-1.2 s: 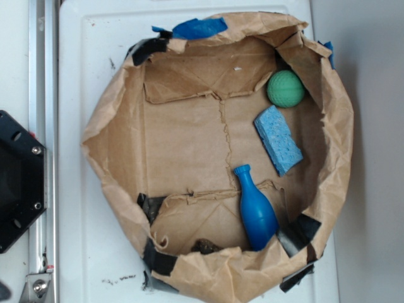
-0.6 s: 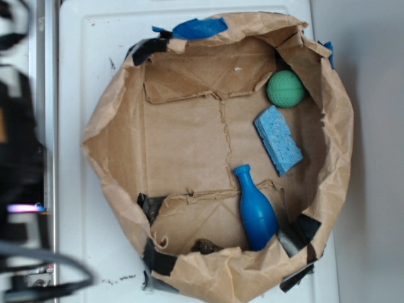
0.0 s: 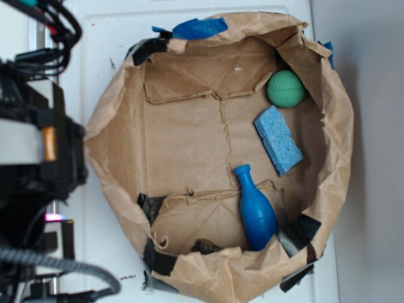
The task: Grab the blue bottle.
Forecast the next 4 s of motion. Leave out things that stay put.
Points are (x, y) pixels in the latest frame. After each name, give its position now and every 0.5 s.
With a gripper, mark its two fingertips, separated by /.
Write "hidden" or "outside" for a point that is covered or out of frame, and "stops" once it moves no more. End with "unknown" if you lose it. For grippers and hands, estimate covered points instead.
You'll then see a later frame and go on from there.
blue plastic bottle: (256, 211) (256, 211) (256, 211) (256, 211) (256, 211) (256, 211) (256, 211) (258, 217) (258, 221)
black robot gripper: (63, 205)/(58, 110) (112, 204)/(108, 112) (189, 205)/(204, 123) (211, 193)/(246, 125) (229, 181)/(273, 126) (234, 183)/(276, 136) (232, 183)/(273, 142) (241, 221)/(281, 193) (242, 227)/(278, 206)

